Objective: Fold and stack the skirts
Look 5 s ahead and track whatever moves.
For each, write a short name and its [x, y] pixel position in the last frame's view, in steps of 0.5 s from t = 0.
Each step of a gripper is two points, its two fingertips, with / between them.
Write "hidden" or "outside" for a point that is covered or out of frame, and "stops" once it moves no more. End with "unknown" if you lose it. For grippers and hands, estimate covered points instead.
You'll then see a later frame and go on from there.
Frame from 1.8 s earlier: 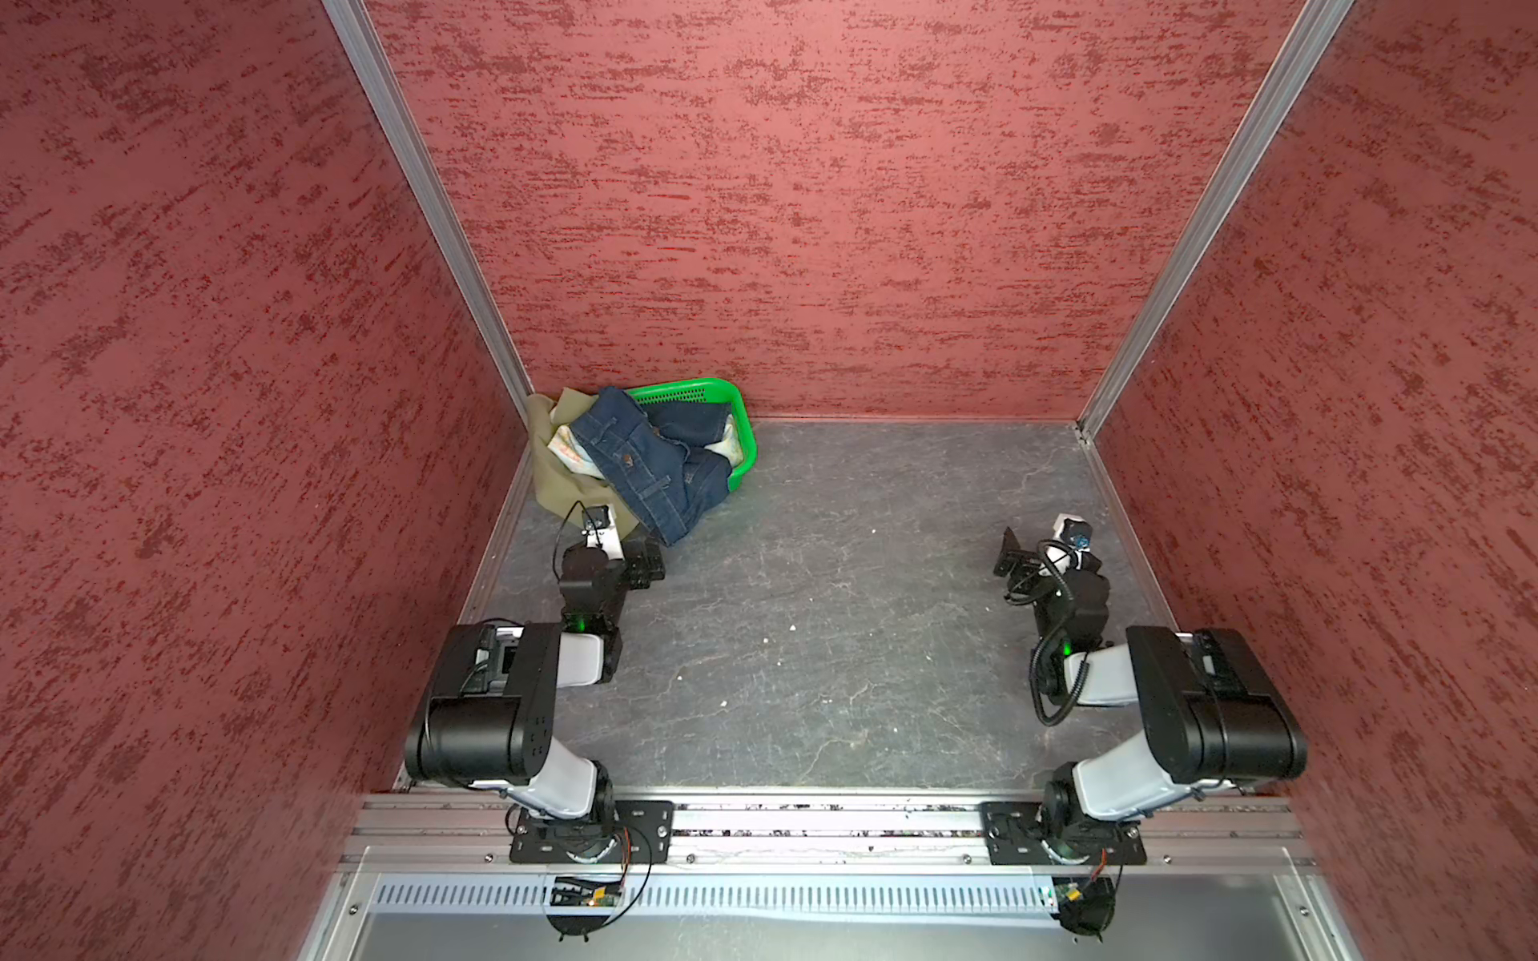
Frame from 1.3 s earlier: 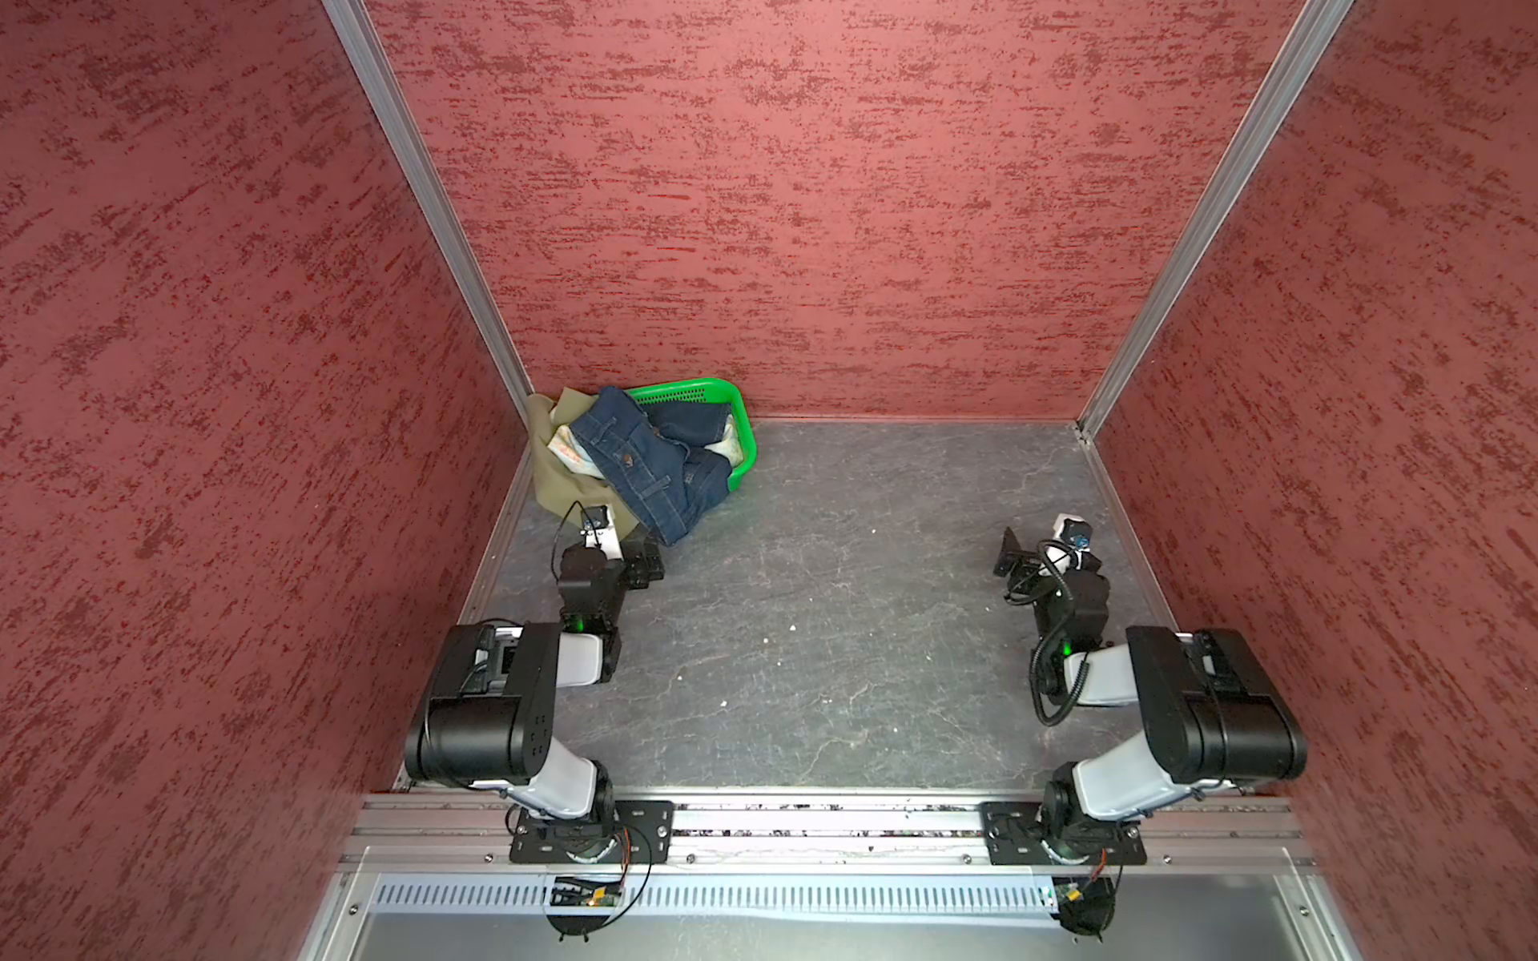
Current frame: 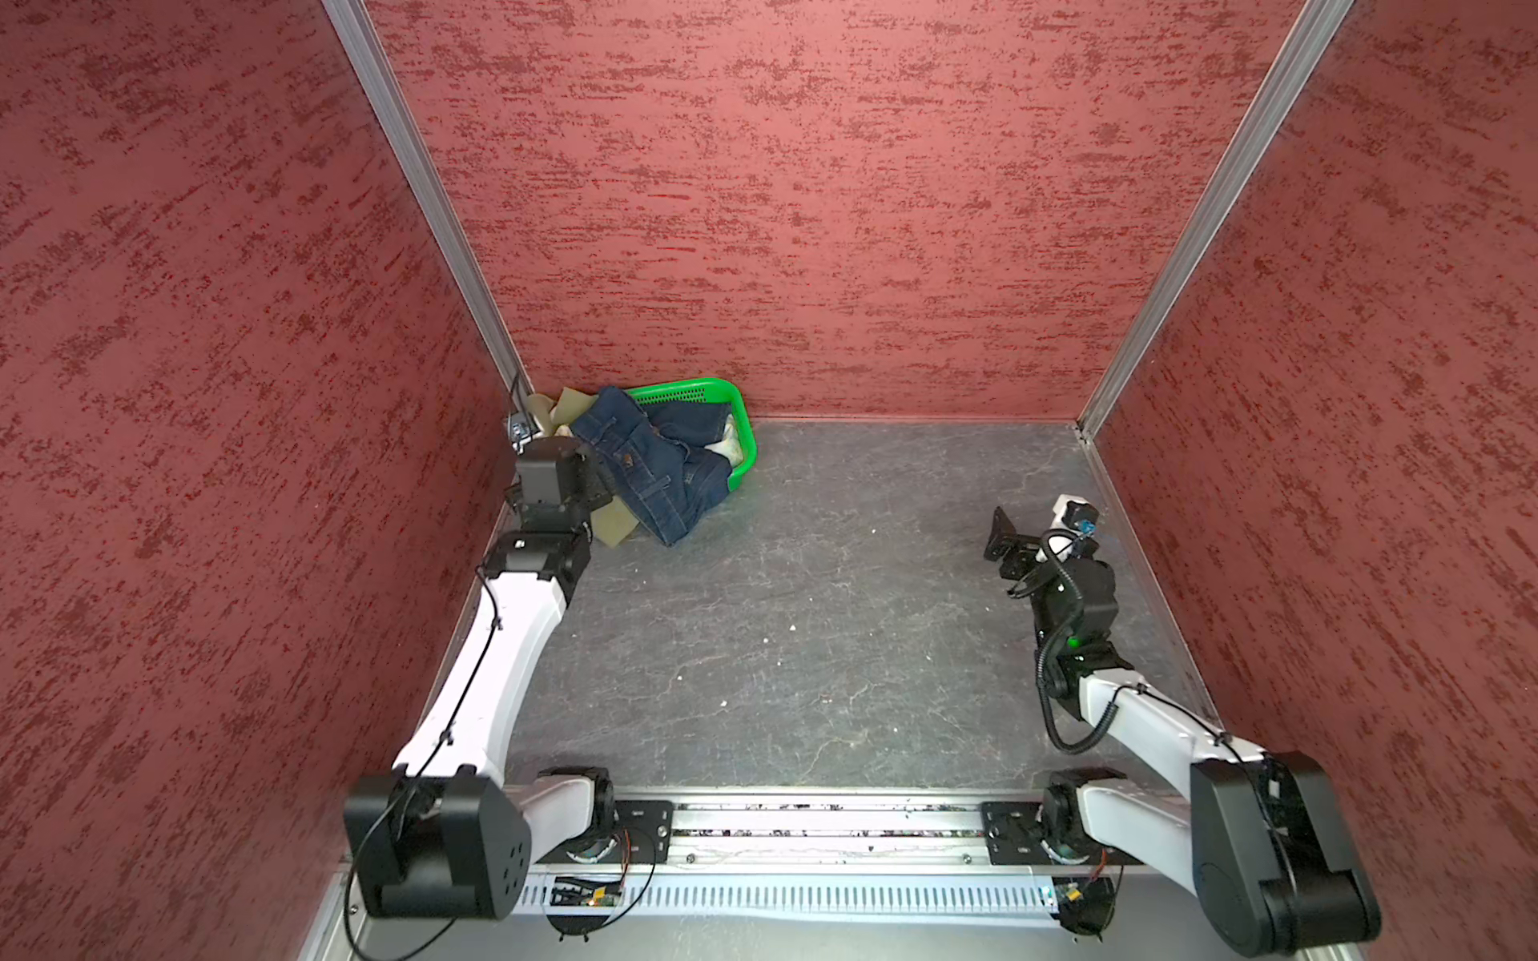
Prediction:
blue denim skirt: [656, 456] [658, 456] [662, 455] [672, 445] [743, 425] [841, 533] [906, 605] [903, 605] [896, 604] [888, 603] [880, 605]
robot's left gripper: [536, 482]/[589, 457] [602, 487]/[641, 464] [634, 456]/[635, 455] [646, 388]/[646, 388] [767, 307]/[768, 307] [872, 342]/[873, 342] [794, 457]/[842, 459] [756, 544]/[802, 546] [771, 538]/[780, 538] [766, 526]/[769, 526] [748, 542]/[750, 542]
robot's right gripper: [997, 510]/[1056, 519] [967, 518]/[1025, 519] [965, 520]/[1024, 521] [976, 506]/[1035, 512] [1056, 438]/[1120, 466] [1082, 459]/[1150, 493] [1015, 486]/[1079, 505] [962, 524]/[1017, 538] [937, 579]/[991, 592] [931, 608]/[978, 621] [936, 599]/[968, 622]

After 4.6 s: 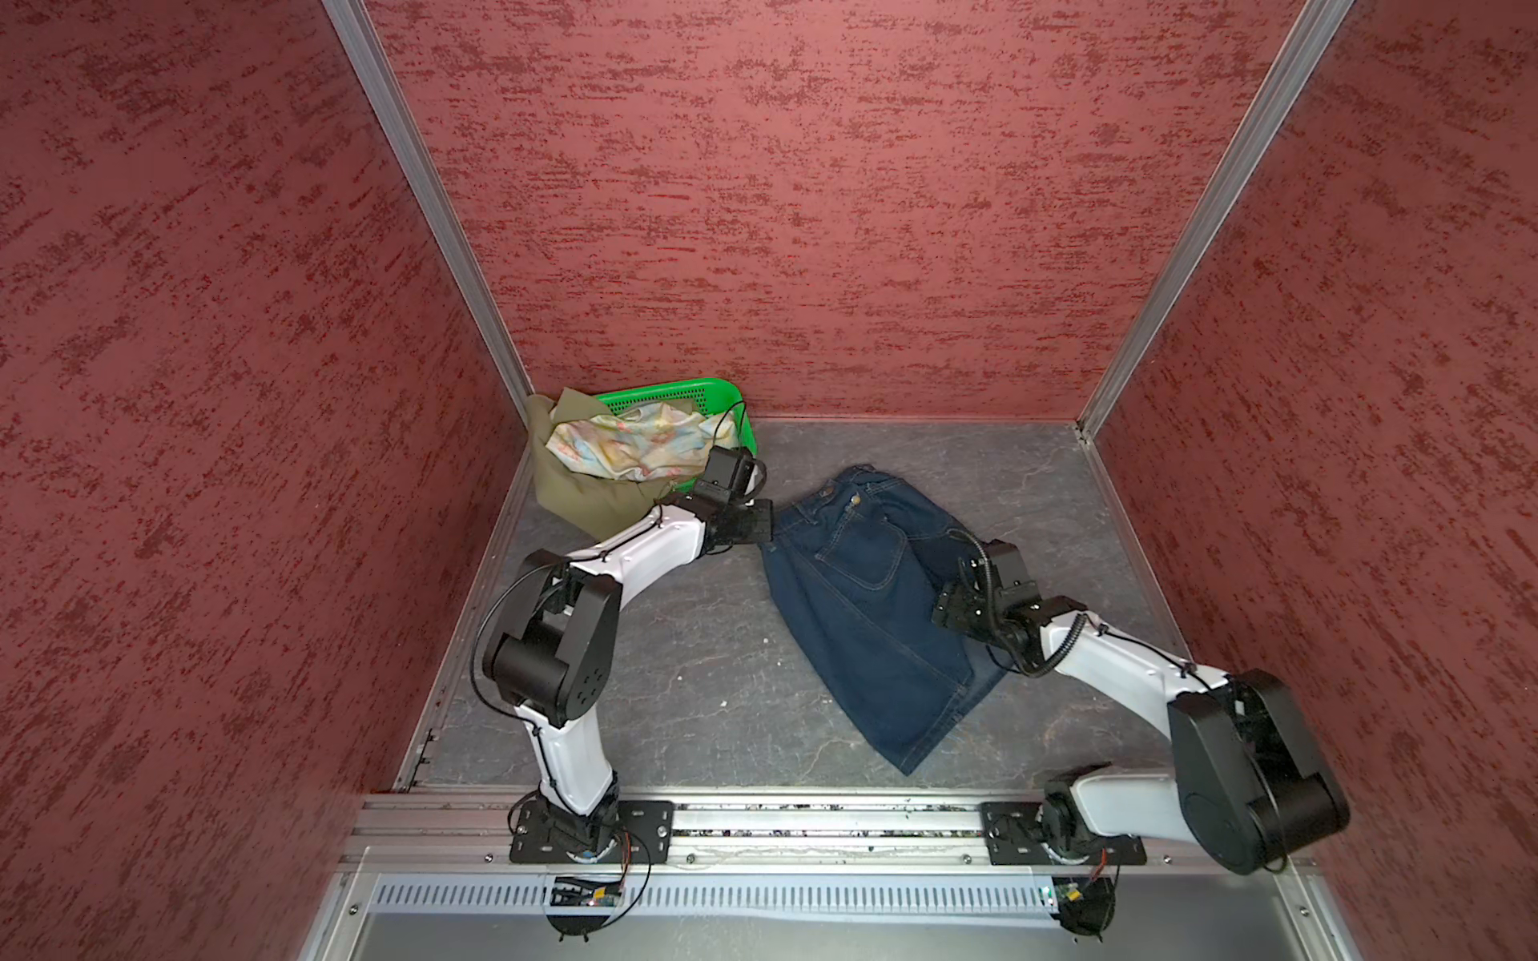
blue denim skirt: [887, 603] [880, 605] [883, 604] [899, 601] [901, 601] [899, 601] [899, 601] [899, 601] [900, 601] [903, 601] [908, 580]
robot's left gripper: [761, 522]/[763, 522] [748, 543]/[750, 543] [747, 543]/[749, 542] [743, 557]/[745, 557] [744, 556]/[746, 556] [729, 530]/[764, 525] [731, 533]/[767, 531] [732, 535]/[767, 533] [734, 542]/[769, 540] [760, 550]/[762, 550] [764, 511]/[766, 511]
robot's right gripper: [934, 604]/[979, 621] [937, 598]/[962, 620] [966, 560]/[967, 561] [1026, 516]/[1027, 517] [1020, 483]/[1052, 516] [956, 598]/[994, 621] [946, 654]/[977, 672] [950, 669]/[972, 682] [959, 663]/[962, 665] [964, 653]/[968, 655] [999, 576]/[1003, 578]

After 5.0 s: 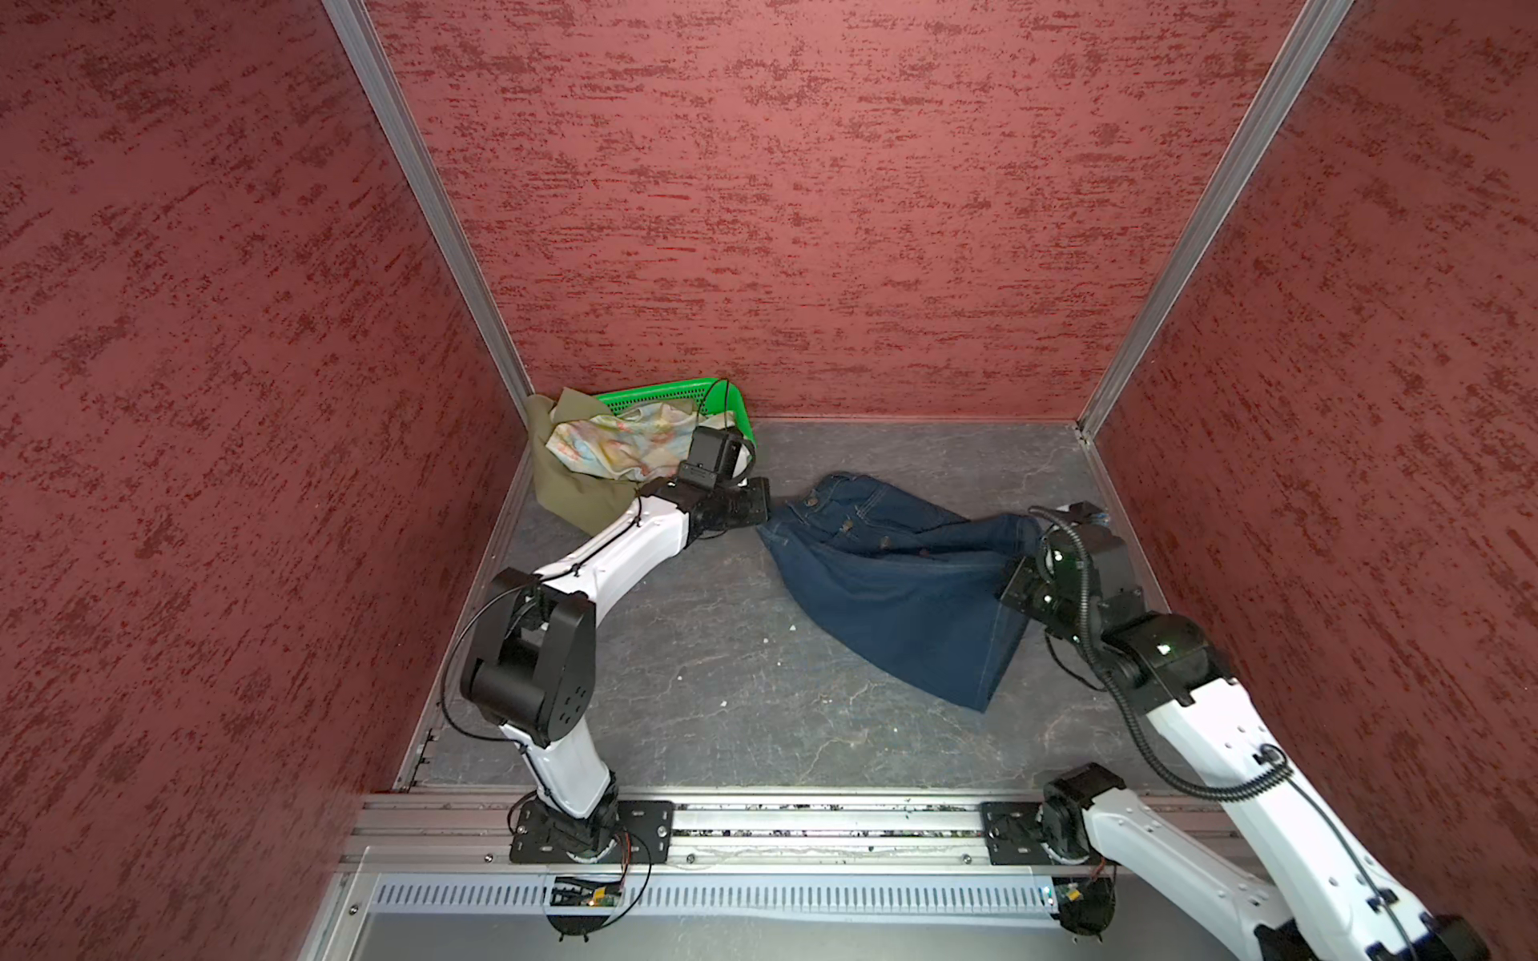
blue denim skirt: [908, 579] [923, 482] [942, 466] [939, 495] [911, 562] [911, 562] [911, 562] [911, 562] [932, 567] [978, 577] [978, 577]
robot's left gripper: [764, 504]/[766, 503] [778, 342]/[779, 342] [799, 310]/[800, 310] [758, 521]/[777, 514] [751, 507]/[779, 504] [802, 522]/[842, 525] [839, 522]/[879, 537] [804, 517]/[841, 525] [795, 510]/[829, 514] [830, 538]/[866, 544] [891, 608]/[929, 625]
robot's right gripper: [1004, 567]/[1008, 569] [1102, 423]/[1107, 425] [1151, 339]/[1156, 341] [1050, 536]/[1097, 559] [1019, 531]/[1060, 557] [939, 497]/[983, 509] [923, 484]/[970, 479] [925, 493]/[928, 491] [996, 499]/[997, 499] [1023, 549]/[1024, 549] [1023, 543]/[1023, 544]

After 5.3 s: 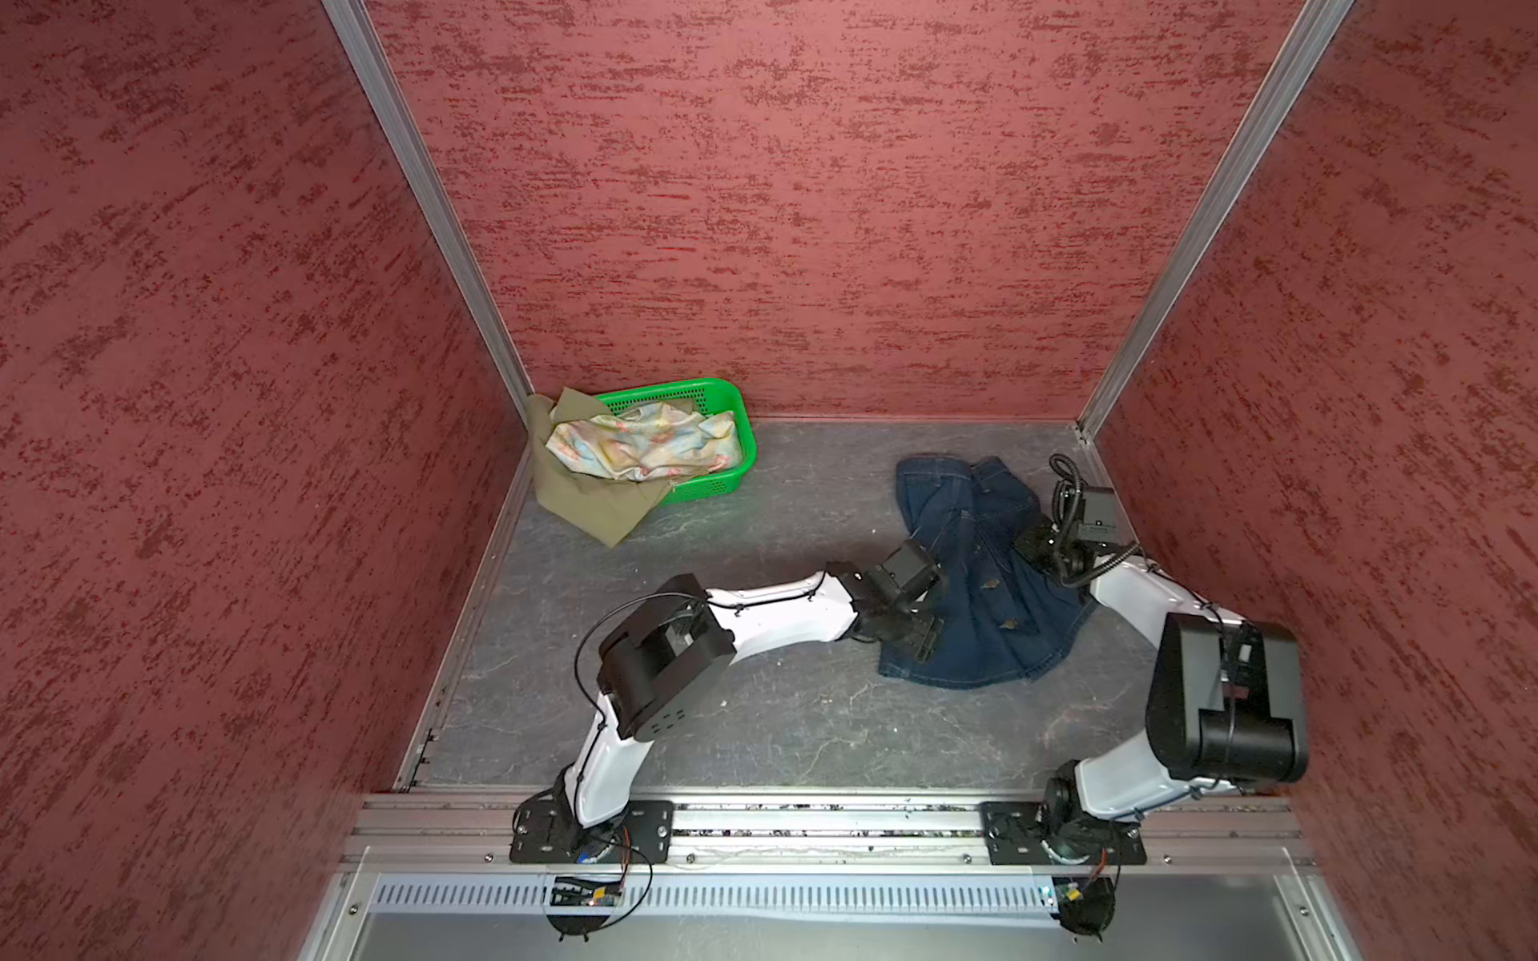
blue denim skirt: [978, 577] [980, 577] [955, 577] [936, 577] [937, 577] [928, 586] [907, 605] [904, 607] [901, 606] [886, 592] [877, 584]
robot's left gripper: [898, 624]/[935, 642] [899, 641]/[916, 650] [854, 615]/[855, 615] [773, 642]/[797, 632] [823, 598]/[858, 598] [817, 644]/[830, 644] [748, 688]/[767, 686] [800, 549]/[838, 551] [798, 506]/[827, 509] [808, 464]/[810, 464] [767, 474]/[809, 474]
robot's right gripper: [1023, 542]/[1024, 542] [1032, 537]/[1032, 537] [1037, 538]/[1038, 539] [1027, 542]/[1027, 543] [1012, 518]/[1047, 543] [964, 488]/[1002, 506] [961, 500]/[1000, 517] [959, 505]/[996, 523] [959, 505]/[995, 523] [960, 521]/[997, 538] [958, 525]/[995, 542]

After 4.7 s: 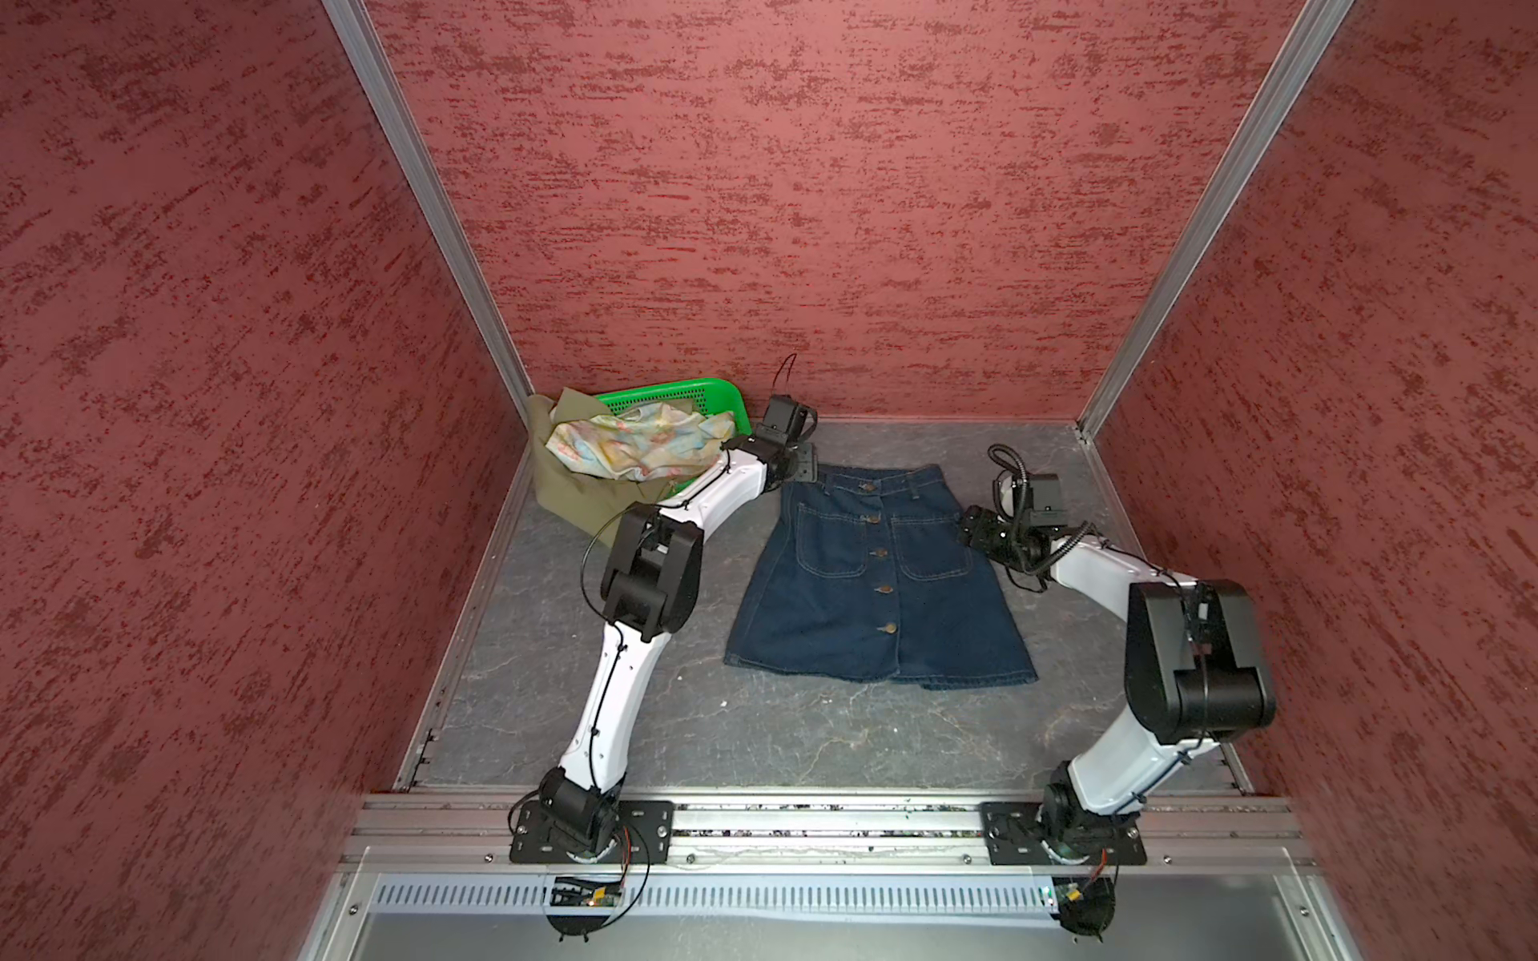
blue denim skirt: [877, 584] [877, 583] [875, 581] [875, 581] [865, 593] [843, 588] [821, 583] [811, 587] [832, 595] [878, 589] [888, 583]
robot's left gripper: [779, 462]/[811, 462] [776, 489]/[821, 493] [736, 587]/[781, 594] [742, 619]/[745, 619] [732, 642]/[734, 642] [737, 633]/[738, 633] [750, 618]/[751, 618] [748, 624]/[749, 624] [762, 632]/[762, 632] [853, 650]/[864, 648] [828, 645]/[879, 645]
robot's right gripper: [958, 526]/[994, 543] [960, 532]/[997, 550] [983, 571]/[1020, 594] [991, 621]/[1027, 648] [996, 633]/[1017, 649] [993, 600]/[994, 600] [843, 575]/[844, 575] [775, 599]/[819, 599] [846, 569]/[890, 578] [907, 518]/[951, 534] [927, 525]/[977, 542]

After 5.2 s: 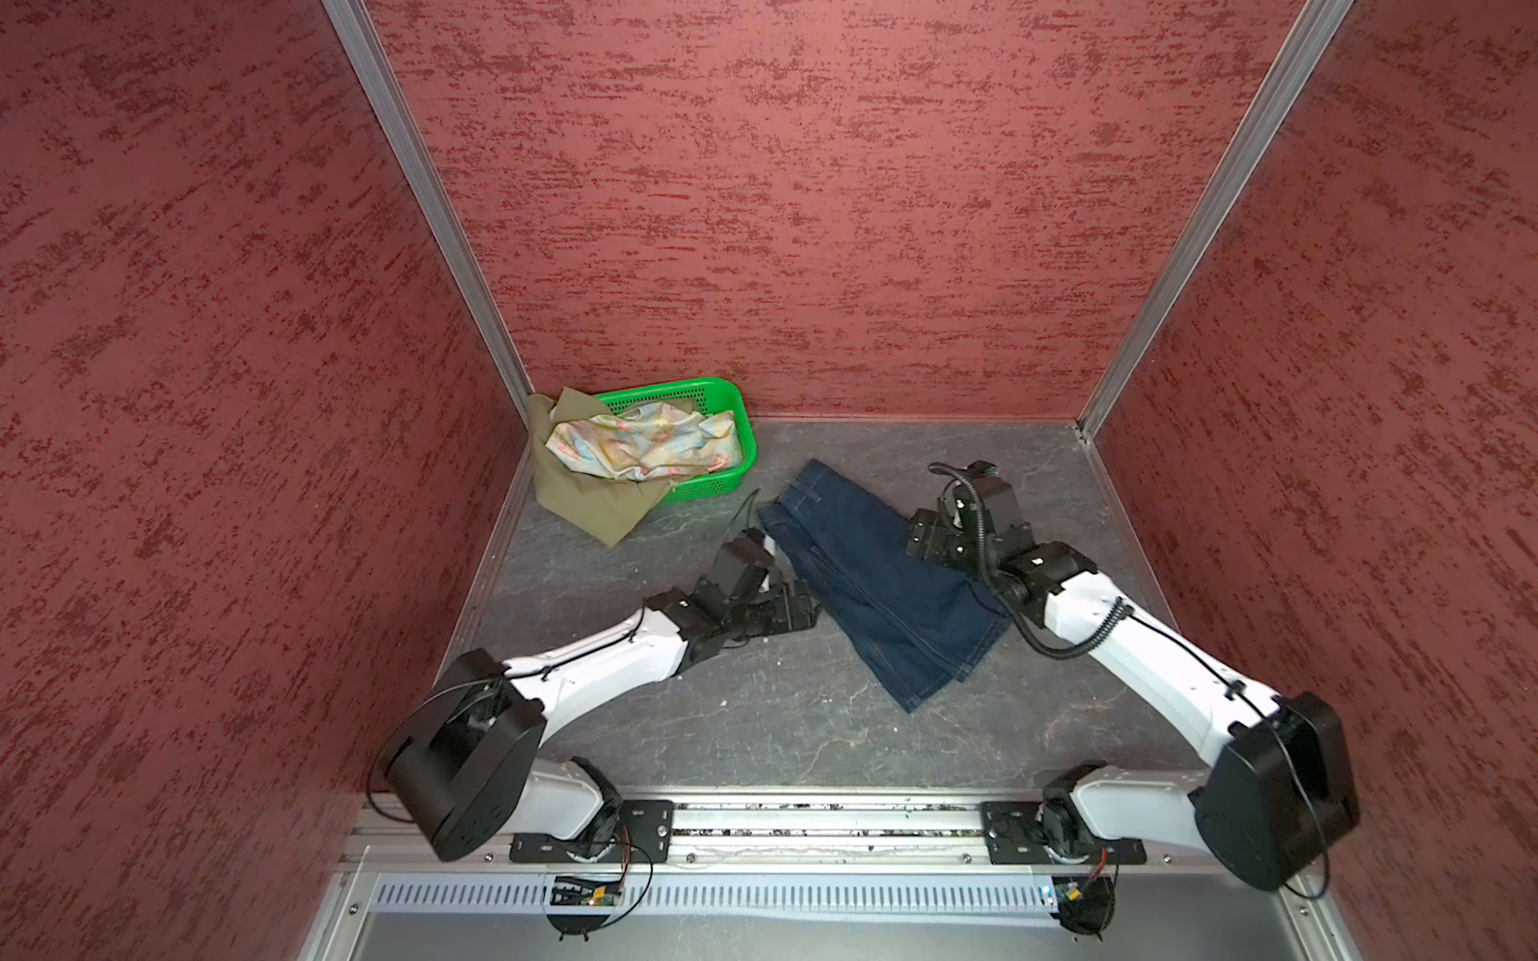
robot's left gripper: [773, 612]/[822, 604] [722, 594]/[763, 573] [747, 572]/[778, 550] [774, 546]/[776, 544] [775, 544]/[776, 543] [768, 543]/[768, 542] [762, 543]/[762, 543] [747, 586]/[761, 574] [716, 585]/[759, 569] [731, 528]/[776, 522] [757, 551]/[777, 553]
robot's right gripper: [907, 527]/[957, 539] [815, 540]/[858, 531] [809, 542]/[840, 529] [823, 529]/[824, 528] [809, 489]/[810, 489] [790, 511]/[796, 510] [814, 539]/[849, 540] [842, 549]/[880, 557] [880, 563]/[923, 575] [932, 586]/[974, 608] [933, 579]/[974, 600]

